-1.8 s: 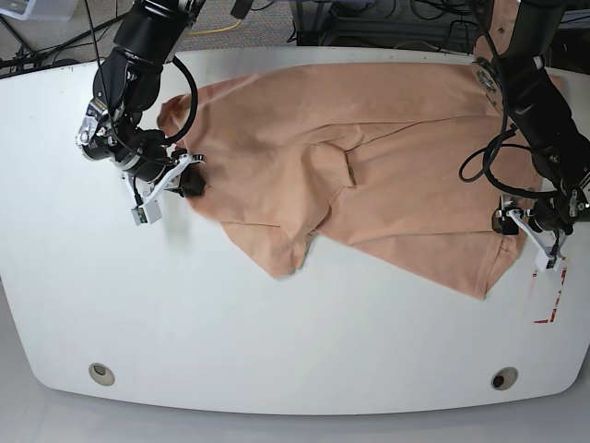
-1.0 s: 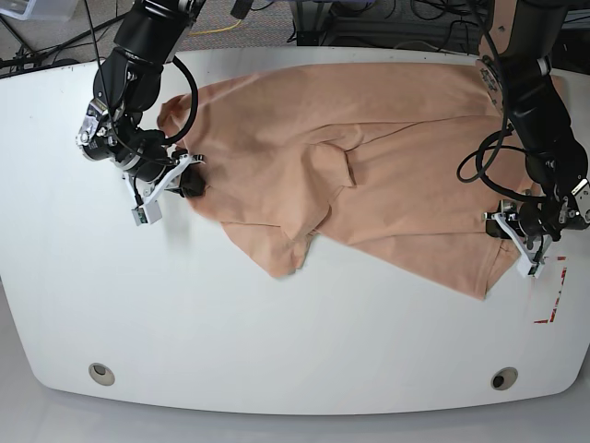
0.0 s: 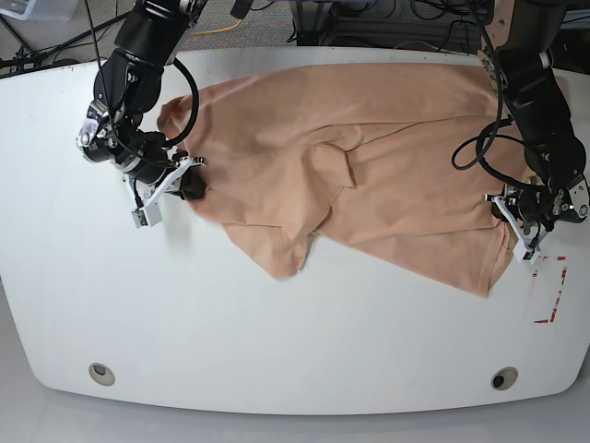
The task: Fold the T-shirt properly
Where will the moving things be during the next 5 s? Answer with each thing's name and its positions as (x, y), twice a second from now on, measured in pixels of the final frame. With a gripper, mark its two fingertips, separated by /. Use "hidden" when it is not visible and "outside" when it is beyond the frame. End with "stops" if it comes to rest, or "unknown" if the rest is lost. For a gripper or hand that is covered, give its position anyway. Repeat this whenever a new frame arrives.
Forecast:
peach T-shirt: (365, 164) (365, 165) (365, 166) (365, 166) (365, 166) (365, 166) (365, 166) (363, 167) (345, 174) stops
robot's left gripper: (501, 218)/(496, 217) (512, 217)/(497, 215) (509, 222)/(494, 218) (516, 225)/(492, 217) (503, 226)/(480, 218) (502, 229)/(479, 221) (499, 224)/(476, 217) (491, 227)/(491, 227) (501, 244)/(500, 244) (512, 244)/(487, 234) (498, 229)/(474, 218)
robot's right gripper: (197, 196)/(195, 196) (197, 198)/(195, 198) (197, 200)/(195, 200) (196, 202)/(195, 203) (196, 202)/(194, 203) (196, 202)/(194, 202) (195, 203)/(194, 203) (195, 203)/(193, 203) (172, 223)/(170, 223) stops

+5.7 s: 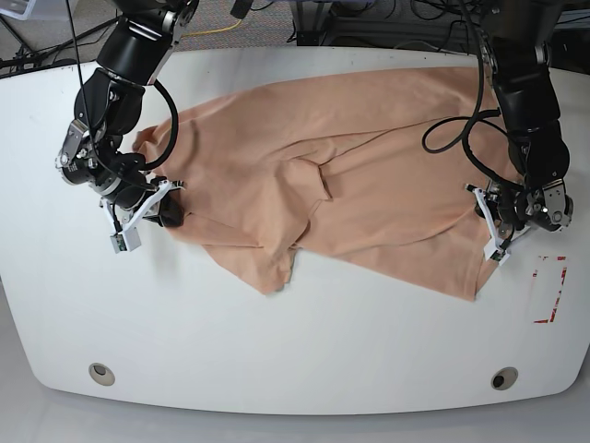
peach T-shirt: (342, 175) (343, 202) (345, 229) (340, 302) (352, 381) (352, 324) (348, 233) (373, 197) (374, 178) stops
robot's left gripper: (486, 217)/(478, 214) (488, 231)/(487, 231) (492, 270)/(491, 269) (539, 328)/(538, 328) outside outside outside (586, 155)/(585, 155) outside/(573, 136) (548, 220)/(526, 218) (515, 246)/(495, 246)
robot's right gripper: (175, 223)/(173, 223) (175, 223)/(173, 223) (163, 277)/(161, 277) (132, 375)/(130, 375) outside (91, 423)/(88, 424) (140, 265)/(138, 266) (164, 181)/(162, 182) (167, 161)/(165, 162) (168, 161)/(166, 162) (173, 162)/(171, 163)

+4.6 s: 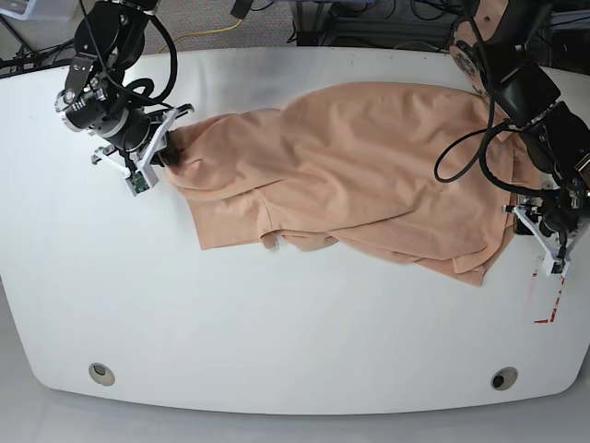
peach T-shirt: (371, 176) (371, 176) (371, 176) (371, 176) (371, 176) (371, 177) (371, 177) (371, 189) (370, 219) (361, 298) (360, 382)
robot's left gripper: (542, 232)/(521, 230) (516, 249)/(497, 250) (496, 251)/(478, 250) (525, 248)/(506, 248) (510, 245)/(491, 244) (498, 243)/(479, 242) (489, 243)/(488, 243) (494, 263)/(493, 262) (519, 302)/(519, 302) (580, 368)/(579, 368) outside
robot's right gripper: (171, 162)/(169, 162) (173, 162)/(171, 162) (172, 166)/(169, 167) (171, 168)/(169, 169) (171, 168)/(169, 169) (171, 168)/(169, 169) (171, 172)/(169, 173) (170, 181)/(168, 182) (147, 254)/(145, 255) (113, 341)/(110, 342) outside

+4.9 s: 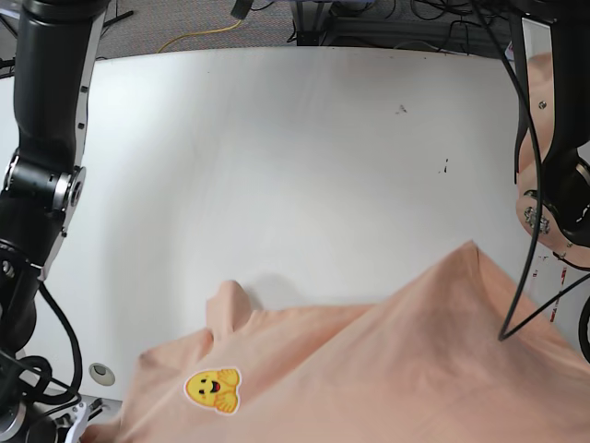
peach T-shirt: (358, 388) (367, 358) (364, 266) (368, 217) (380, 193) (381, 185) (379, 180) (376, 175) (373, 165) (369, 168) (362, 190)
robot's right gripper: outside (119, 396)/(116, 398) (157, 237)/(155, 238) (196, 157)/(195, 158) (222, 103)/(199, 119) (229, 95)/(207, 108) (235, 81)/(219, 88) (204, 82)/(201, 83) (188, 88)/(185, 90) (198, 91)/(195, 93) (173, 145)/(172, 145)

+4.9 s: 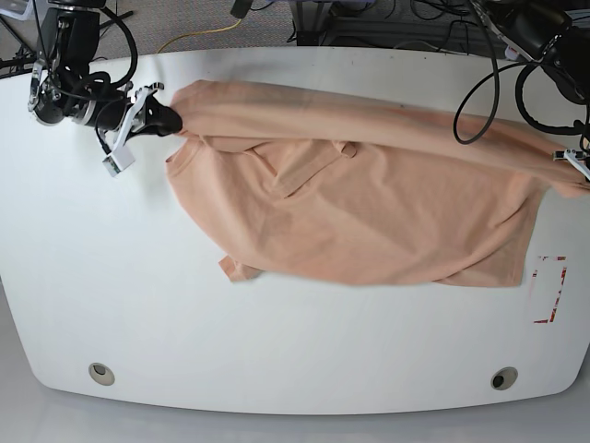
peach T-shirt: (365, 185) (350, 212) (353, 207) (352, 203) (350, 202) (350, 202) (350, 202) (350, 201) (344, 212) (339, 223) (339, 274)
robot's left gripper: outside (558, 241)/(557, 240) (580, 216)/(579, 216) (575, 195)/(574, 195) (574, 191)/(573, 191) (573, 191)/(573, 190) (573, 191)/(572, 190) (572, 192)/(571, 191) (572, 192)/(571, 192) (567, 241)/(566, 241) (558, 331)/(557, 331)
robot's right gripper: (177, 127)/(176, 127) (158, 210)/(157, 211) (161, 171)/(160, 172) (180, 131)/(153, 145) (199, 146)/(173, 161) (211, 149)/(185, 162) (212, 154)/(187, 166) (227, 141)/(206, 153) (215, 145)/(214, 145) (172, 208)/(170, 209) (133, 312)/(131, 313)

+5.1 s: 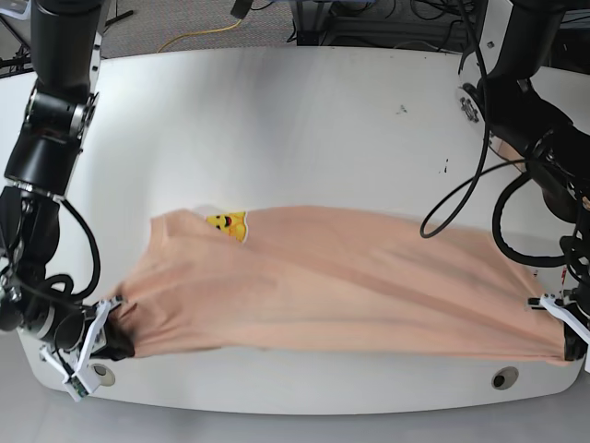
peach T-shirt: (339, 286) (360, 383) (346, 370) (325, 296) (311, 244) (310, 224) (310, 217) (313, 209) (313, 204) stops
robot's left gripper: (567, 351)/(566, 351) outside outside (566, 329)/(565, 329) (536, 218)/(535, 218) (532, 157)/(531, 157) (539, 152)/(539, 152) (538, 119)/(537, 118) (548, 108)/(527, 102) (547, 113)/(528, 107) (539, 110)/(537, 110)
robot's right gripper: (130, 339)/(128, 339) outside outside (106, 331)/(104, 332) (135, 205)/(134, 206) (144, 144)/(143, 145) (134, 138)/(133, 139) (132, 132)/(131, 133) (136, 120)/(107, 131) (163, 123)/(133, 135) (208, 154)/(180, 167)

